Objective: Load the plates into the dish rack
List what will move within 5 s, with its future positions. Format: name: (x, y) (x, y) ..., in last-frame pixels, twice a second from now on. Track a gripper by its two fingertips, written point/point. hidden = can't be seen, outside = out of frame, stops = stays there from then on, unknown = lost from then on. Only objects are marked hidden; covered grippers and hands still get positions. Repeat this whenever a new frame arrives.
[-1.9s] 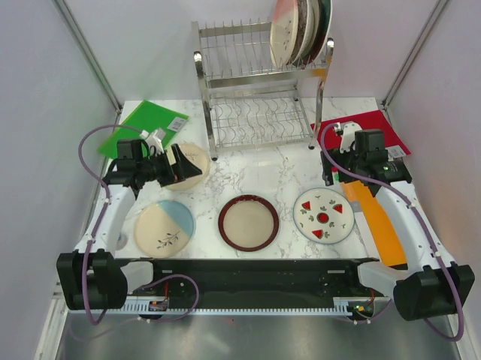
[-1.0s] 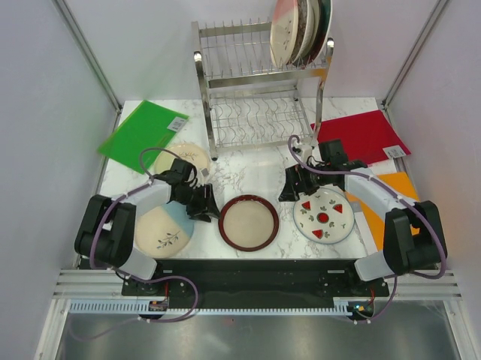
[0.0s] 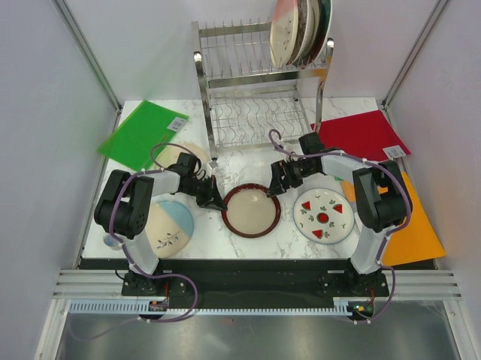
dark red-rimmed plate: (251, 211) (252, 207) (253, 203) (256, 178) (264, 89) (286, 18) (278, 18) (273, 21) (267, 25) (267, 27) (270, 29)
robot's left gripper: (227, 209)/(227, 209) (227, 207)/(227, 207) (227, 205)/(227, 205) (201, 179)/(213, 181) (180, 174)/(197, 177) (180, 174)/(196, 176) (179, 173)/(195, 174) (178, 168)/(194, 168) stops
robot's right gripper: (268, 196)/(279, 190) (262, 198)/(269, 195) (268, 203)/(269, 203) (272, 176)/(273, 175) (288, 93)/(292, 91) (311, 15)/(317, 14) (287, 33)/(292, 32) (286, 36)/(291, 35) (276, 44)/(281, 44) stops

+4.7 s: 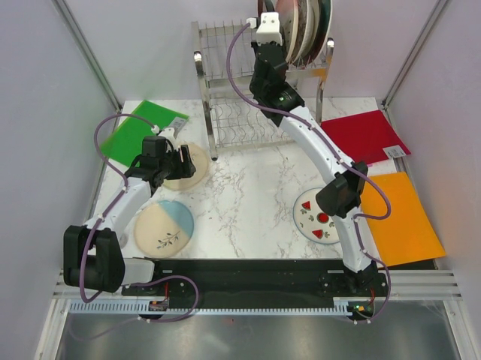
cream and blue plate: (165, 229) (165, 229) (165, 229) (165, 229) (165, 229) (165, 229) (165, 229) (165, 229) (175, 227) (210, 216) (215, 213)
robot's left gripper: (179, 170)/(195, 169) (179, 170)/(195, 169) (180, 170)/(195, 169) (180, 170)/(196, 169) (171, 169)/(189, 167) (153, 178)/(170, 177) (142, 202)/(142, 202) (179, 226)/(179, 226) (203, 230)/(203, 230) (240, 201)/(241, 201) (195, 181)/(209, 185)
robot's right gripper: (278, 43)/(283, 42) (279, 40)/(284, 40) (279, 37)/(288, 38) (275, 34)/(287, 34) (293, 21)/(306, 22) (259, 146)/(285, 132) (240, 195)/(258, 181) (237, 193)/(255, 181) (266, 174)/(286, 170) (273, 186)/(293, 183) (262, 199)/(278, 196)

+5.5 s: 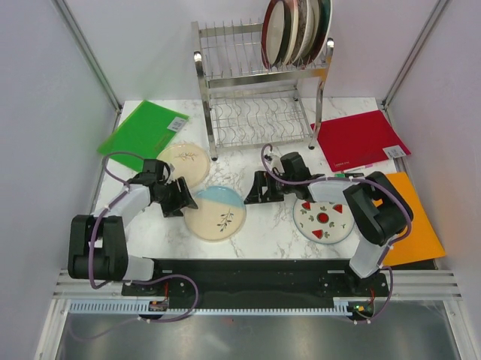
cream and blue plate: (215, 213) (221, 211) (225, 209) (225, 209) (227, 209) (239, 196) (238, 85) (253, 31) (267, 18) (269, 20) (264, 24)
robot's left gripper: (183, 213)/(197, 207) (198, 211)/(198, 211) (198, 211)/(198, 211) (198, 210)/(198, 210) (199, 207)/(199, 207) (194, 200)/(201, 197) (172, 179)/(189, 176) (171, 178)/(189, 176) (174, 181)/(190, 179) (176, 181)/(192, 178) (178, 182)/(193, 180)
robot's right gripper: (245, 203)/(260, 202) (238, 199)/(250, 199) (240, 196)/(247, 197) (241, 199)/(247, 199) (235, 211)/(238, 212) (252, 203)/(254, 202) (250, 86)/(253, 83) (253, 38)/(258, 37) (266, 33)/(272, 33) (267, 38)/(272, 38) (264, 41)/(269, 40)

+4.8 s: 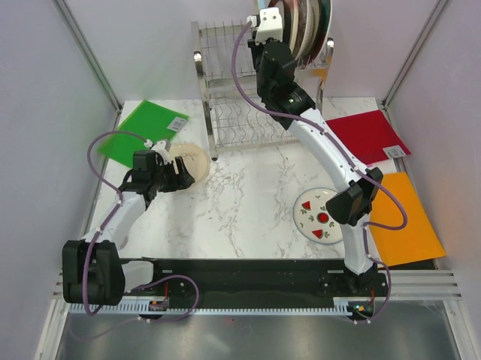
cream and blue plate: (265, 22) (262, 25) (263, 31) stops
cream and pale green plate: (182, 166) (182, 166) (182, 166) (184, 171) (188, 177) (204, 197) (210, 205) (211, 204) (215, 202) (216, 202) (220, 199)
robot's left gripper: (177, 182)/(193, 179) (178, 182)/(194, 180) (175, 173)/(189, 172) (186, 181)/(186, 181) (198, 193)/(198, 193) (221, 214)/(221, 214) (200, 198)/(216, 202) (170, 211)/(185, 205) (188, 211)/(188, 211) stops
robot's right gripper: (264, 40)/(269, 39) (261, 40)/(265, 39) (258, 38)/(275, 35) (275, 98)/(308, 88) (275, 175)/(300, 167) (276, 183)/(299, 179) (265, 208)/(282, 203) (241, 202)/(254, 200) (231, 197)/(243, 197) (231, 195)/(239, 198) (231, 200)/(234, 201)

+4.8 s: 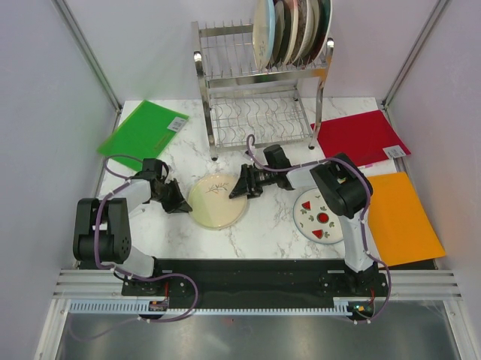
cream and pale green plate: (217, 200) (224, 197) (231, 107) (249, 19) (257, 17) (257, 18) (251, 22) (253, 29) (255, 33) stops
robot's left gripper: (191, 210)/(191, 210) (186, 208)/(194, 205) (166, 172)/(177, 169) (171, 179)/(180, 176) (172, 185)/(182, 182) (173, 184)/(182, 181) (174, 184)/(183, 182) (174, 184)/(183, 182) (187, 184)/(197, 182) (186, 179)/(195, 178) (183, 182)/(193, 181)
robot's right gripper: (230, 199)/(236, 200) (234, 196)/(236, 196) (250, 115)/(252, 112) (260, 30)/(266, 29) (266, 40)/(272, 40) (258, 39)/(264, 38) (253, 45)/(258, 45) (252, 36)/(261, 35) (258, 53)/(282, 49) (305, 176)/(318, 162) (308, 223)/(312, 215)

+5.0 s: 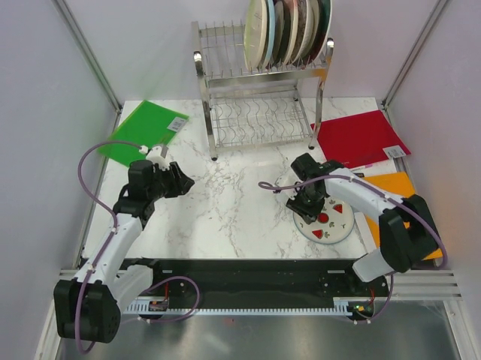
watermelon pattern plate: (323, 216) (284, 212) (246, 209) (222, 207) (227, 206) (232, 204) (234, 200) (236, 194) (237, 181) (247, 94) (237, 38)
robot's left gripper: (183, 182)/(192, 181) (172, 187)/(182, 184) (175, 194)/(186, 189) (182, 205)/(191, 199) (202, 211)/(206, 208) (208, 211)/(208, 211) (211, 209)/(211, 209) (212, 209)/(212, 209) (206, 199)/(215, 196) (178, 160)/(189, 159) (165, 170)/(177, 170)
robot's right gripper: (307, 223)/(310, 216) (278, 217)/(280, 211) (206, 208)/(208, 200) (241, 193)/(246, 187) (259, 210)/(265, 210) (252, 210)/(257, 213) (249, 200)/(250, 203) (247, 194)/(249, 197) (250, 183)/(251, 183) (261, 123)/(263, 121) (263, 35)/(267, 34)

